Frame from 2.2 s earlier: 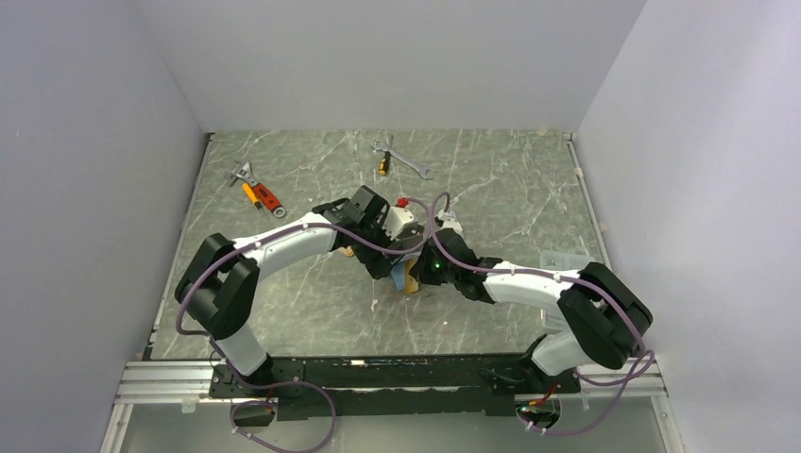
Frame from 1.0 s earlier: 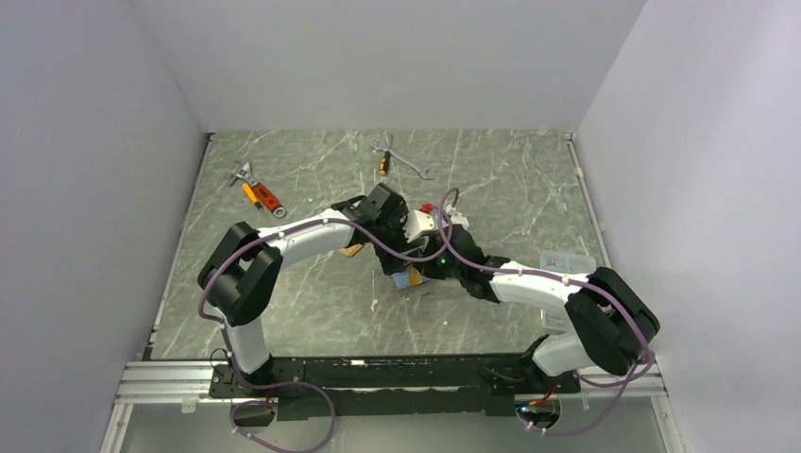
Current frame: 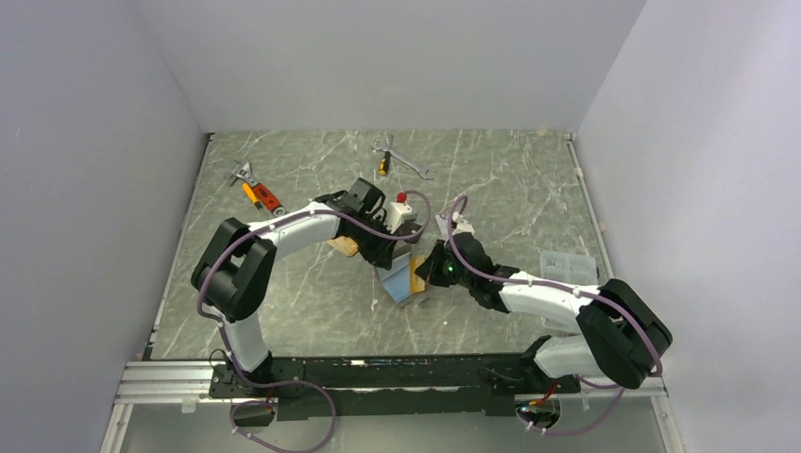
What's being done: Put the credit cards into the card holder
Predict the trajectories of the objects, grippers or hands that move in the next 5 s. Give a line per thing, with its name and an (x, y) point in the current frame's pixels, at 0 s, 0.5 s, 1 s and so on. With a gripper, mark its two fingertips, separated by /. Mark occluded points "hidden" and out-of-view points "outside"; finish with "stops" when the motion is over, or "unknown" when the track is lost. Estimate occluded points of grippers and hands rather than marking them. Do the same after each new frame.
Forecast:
orange credit card: (418, 275) (405, 292) (398, 300) (403, 302) (415, 308) (423, 312) (424, 315) (422, 315) (421, 314) (419, 309) (412, 301)
robot's left gripper: (389, 265)/(391, 268) (379, 283)/(383, 286) (369, 276)/(374, 280) stops
robot's right gripper: (417, 270)/(417, 270) (398, 288)/(398, 288) (396, 294)/(397, 294) (398, 295)/(398, 295) (420, 303)/(420, 303) (423, 309)/(423, 309) (423, 311)/(423, 311) (421, 310)/(421, 310) (420, 310)/(421, 310) (417, 306)/(417, 306) (412, 297)/(412, 297)

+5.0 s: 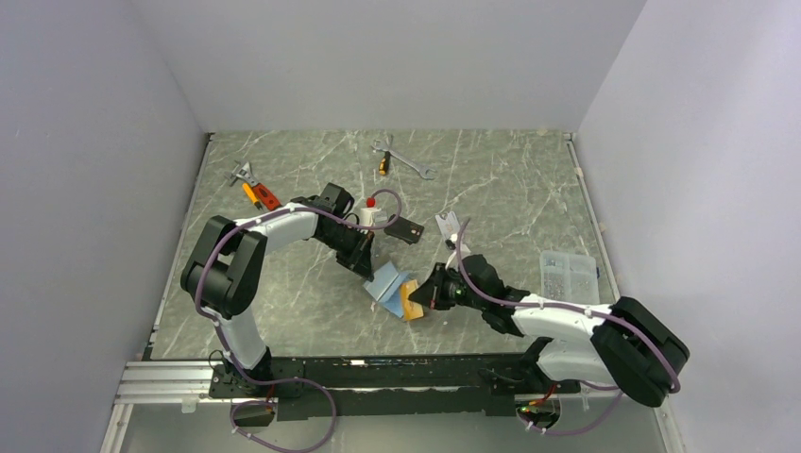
blue-grey card holder: (392, 289) (391, 288) (386, 284) (382, 282) (379, 280) (377, 278) (375, 277) (372, 278) (374, 277) (378, 278) (382, 281)
orange credit card: (412, 300) (401, 297) (392, 293) (390, 291) (387, 291) (383, 292) (381, 293) (379, 295) (384, 300) (395, 301) (396, 296)
robot's left gripper: (373, 279)/(373, 279) (372, 277)/(373, 278) (361, 276)/(372, 280) (358, 276)/(366, 278) (360, 272)/(364, 273) (347, 264)/(360, 264) (354, 257)/(369, 262) (358, 261)/(375, 276) (349, 261)/(365, 275) (358, 272)/(363, 276) (377, 295)/(382, 295)
robot's right gripper: (410, 296)/(410, 296) (399, 292)/(399, 292) (390, 289)/(390, 289) (387, 288)/(387, 288) (385, 287)/(385, 287) (380, 288)/(381, 288) (380, 291)/(380, 291) (377, 290)/(377, 290) (383, 296)/(383, 296) (391, 298)/(391, 298) (405, 292)/(405, 292)

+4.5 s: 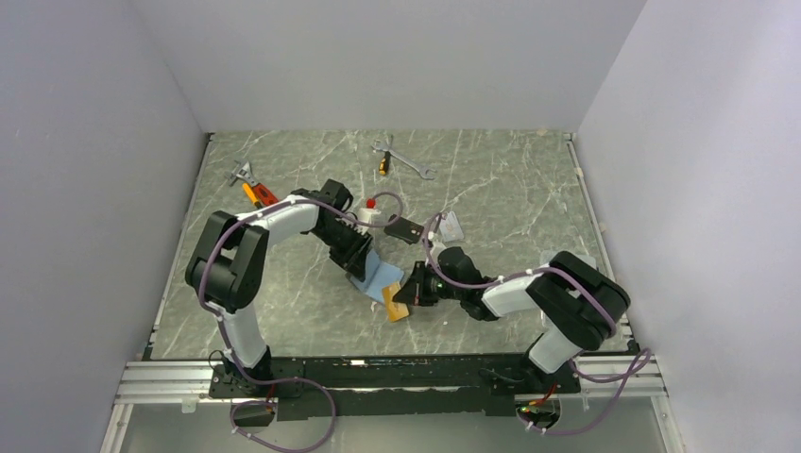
blue-grey card holder: (378, 278) (382, 281) (386, 285) (384, 287) (378, 289) (369, 293) (363, 297) stops
orange credit card: (396, 302) (397, 295) (398, 289) (390, 287) (376, 289) (370, 297) stops
robot's left gripper: (361, 276)/(365, 280) (379, 295)/(384, 295) (375, 295)/(385, 299) (346, 237)/(360, 261) (337, 226)/(349, 256) (332, 226)/(346, 257) (337, 239)/(345, 260) (312, 211)/(329, 242) (291, 227)/(312, 256) (323, 242)/(336, 276) (348, 269)/(352, 299)
robot's right gripper: (394, 297)/(394, 297) (405, 292)/(406, 292) (398, 284)/(399, 284) (390, 286)/(390, 286) (374, 286)/(374, 286) (364, 294)/(364, 294) stops

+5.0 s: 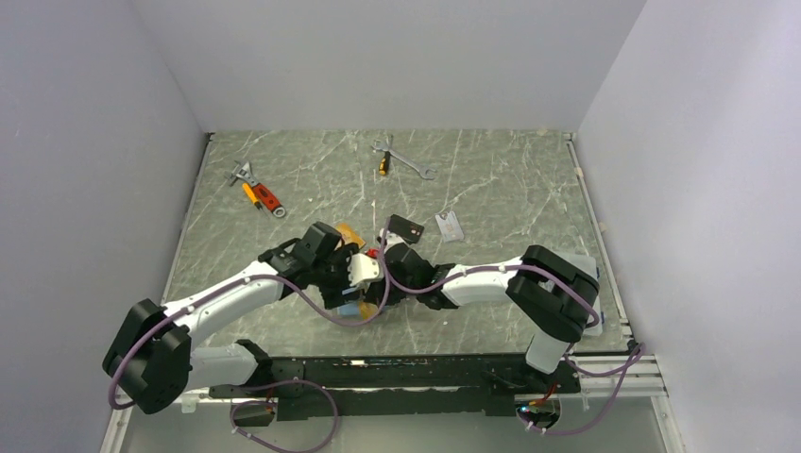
orange credit card: (368, 300) (372, 296) (376, 291) stops
robot's left gripper: (348, 270)/(351, 299) (345, 278)/(346, 299) (347, 281)/(347, 301) (347, 282)/(347, 301) (348, 288)/(348, 300) stops
robot's right gripper: (366, 298)/(366, 298) (371, 297)/(371, 297) (380, 288)/(380, 288) (378, 280)/(379, 280) (376, 281)/(376, 282) (376, 286)/(376, 286) (369, 284)/(369, 284) (371, 286)/(371, 286) (370, 287)/(370, 287) (367, 287)/(370, 287) (366, 288)/(378, 290)

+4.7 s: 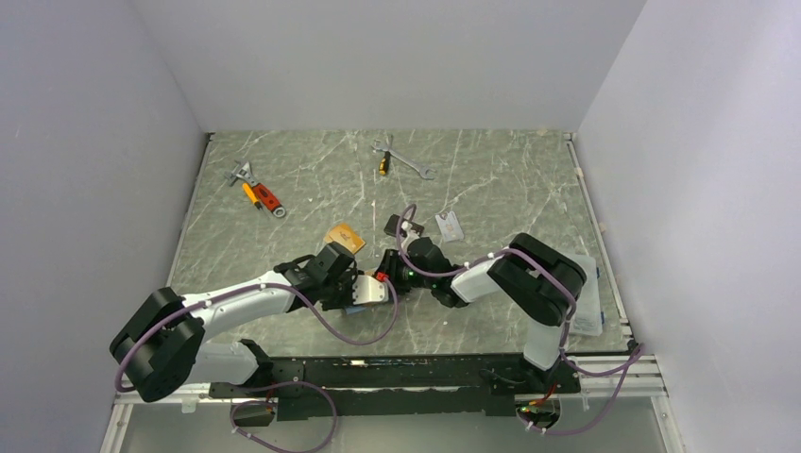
orange credit card: (376, 287) (379, 289) (382, 290) (382, 290) (385, 290) (387, 290) stops
robot's left gripper: (345, 288)/(345, 300) (343, 292)/(343, 301) (346, 285)/(347, 288) (352, 291)/(352, 293) (349, 298)/(349, 299) (346, 296)/(346, 296) (360, 277)/(360, 277) (362, 294)/(362, 294) stops
robot's right gripper: (365, 288)/(372, 289) (369, 288)/(381, 290) (369, 288)/(383, 289) (368, 289)/(383, 289) (369, 290)/(387, 290) (372, 290)/(389, 291) (369, 289)/(385, 290) (370, 290)/(385, 291) (377, 294)/(392, 294) (382, 297)/(395, 297) (393, 296)/(401, 296)

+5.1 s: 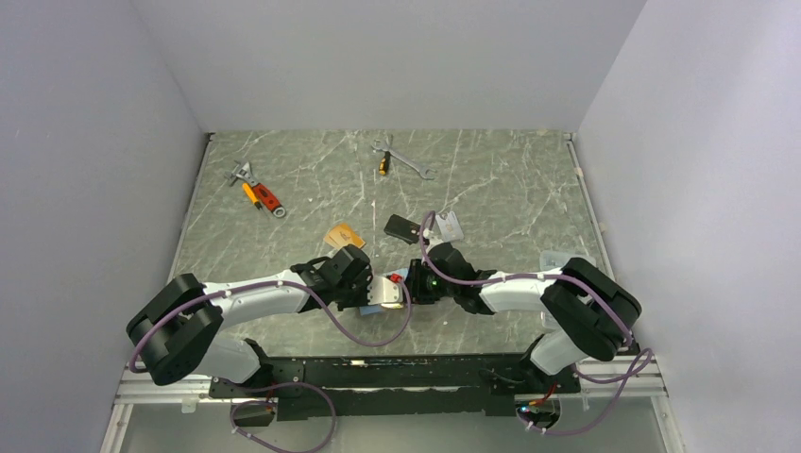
orange credit card: (390, 295) (390, 297) (388, 297) (382, 299) (378, 301) (382, 302) (388, 304) (388, 304) (376, 308) stops
robot's right gripper: (396, 297)/(401, 297) (398, 297)/(399, 298) (392, 296)/(393, 296) (387, 298)/(388, 298) (380, 301)/(385, 301) (380, 300)/(391, 301) (389, 300)/(399, 301) (386, 300)/(396, 300) (376, 305)/(384, 305) (386, 296)/(390, 297) (380, 300)/(380, 300)

